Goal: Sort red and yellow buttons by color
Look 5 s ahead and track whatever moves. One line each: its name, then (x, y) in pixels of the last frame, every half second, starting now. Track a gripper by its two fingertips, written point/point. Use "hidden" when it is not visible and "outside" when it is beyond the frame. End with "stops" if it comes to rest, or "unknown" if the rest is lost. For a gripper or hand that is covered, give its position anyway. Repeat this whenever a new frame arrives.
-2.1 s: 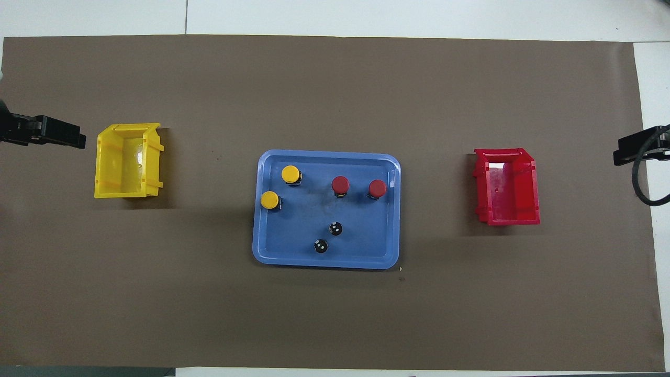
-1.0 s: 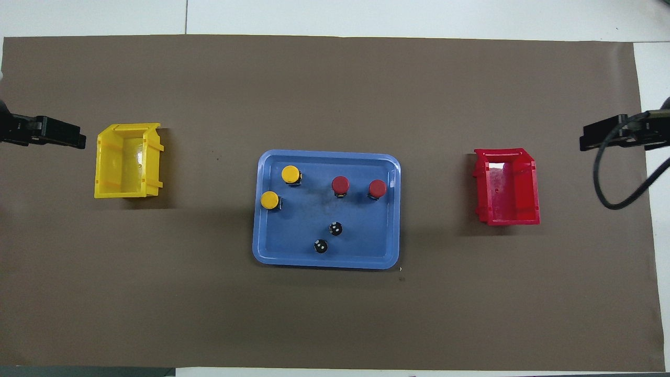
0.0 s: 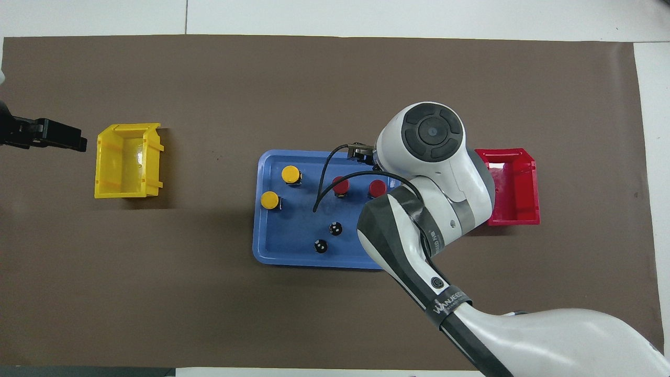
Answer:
yellow button: (271, 200) (271, 200) (271, 200) (271, 200) (271, 200) (271, 200) (271, 200) (271, 200) (271, 200) (269, 196) (183, 170)
robot's left gripper: (80, 144)/(27, 142) (83, 149)/(30, 147) (84, 151)/(31, 151) (84, 154)/(31, 153) (113, 133)/(62, 134) (251, 159)/(211, 161) (279, 186)/(242, 185) (283, 194)/(247, 191) (282, 197)/(255, 195) (273, 190)/(255, 189) (170, 159)/(150, 157)
robot's right gripper: (403, 168)/(364, 160) (402, 183)/(365, 177) (392, 188)/(362, 184) (385, 190)/(367, 187) (408, 163)/(390, 160) (514, 147)/(493, 147) (533, 167)/(514, 168) (522, 186)/(504, 188) (519, 192)/(502, 194) (521, 196)/(504, 198) (527, 193)/(502, 195)

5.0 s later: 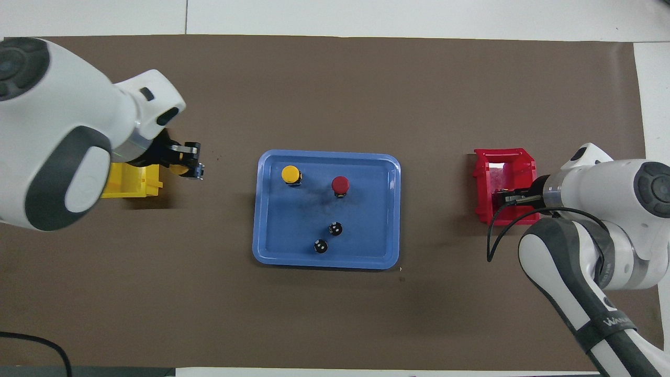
yellow button: (185, 170) (77, 164) (92, 165) (116, 172) (125, 178) (125, 176) (125, 176) (125, 176) (125, 176) hidden (125, 176)
robot's left gripper: (172, 159)/(152, 158) (70, 156)/(49, 155) (96, 159)/(78, 158) (121, 168)/(104, 167) (128, 174)/(111, 173) (128, 169)/(100, 167) (80, 150)/(31, 146) (68, 147)/(14, 142) (240, 150)/(197, 152) (304, 162)/(266, 165) (301, 167)/(280, 170)
robot's right gripper: (526, 193)/(502, 196) (530, 160)/(498, 163) (412, 160)/(373, 156) (365, 177)/(329, 175) (364, 178)/(329, 176) (363, 181)/(330, 180) (357, 182)/(334, 180) (357, 178)/(340, 177) (494, 137)/(472, 136) (538, 142)/(517, 143) (526, 160)/(507, 161)

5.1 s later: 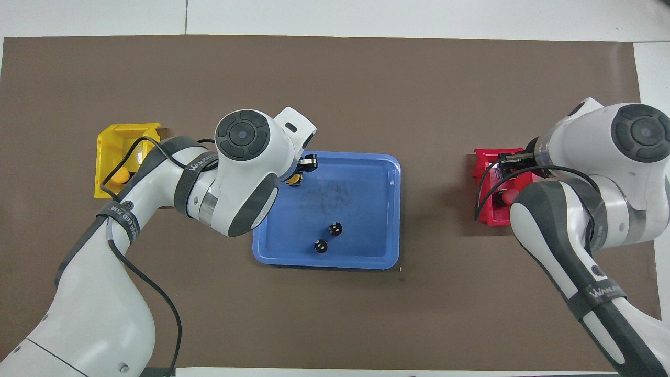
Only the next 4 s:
yellow button: (292, 175) (235, 149) (158, 129) (84, 127) (110, 137) (122, 142) stops
robot's left gripper: (300, 168)/(282, 170) (286, 155)/(268, 158) (145, 111)/(125, 113) (84, 118)/(64, 117) (114, 129)/(96, 127) (129, 136)/(112, 135) (137, 138)/(112, 135) (128, 125)/(95, 122) (91, 120)/(42, 116)
robot's right gripper: (526, 162)/(507, 163) (524, 167)/(506, 169) (519, 172)/(501, 173) (525, 174)/(507, 177) (523, 171)/(505, 173) (521, 169)/(504, 172) stops

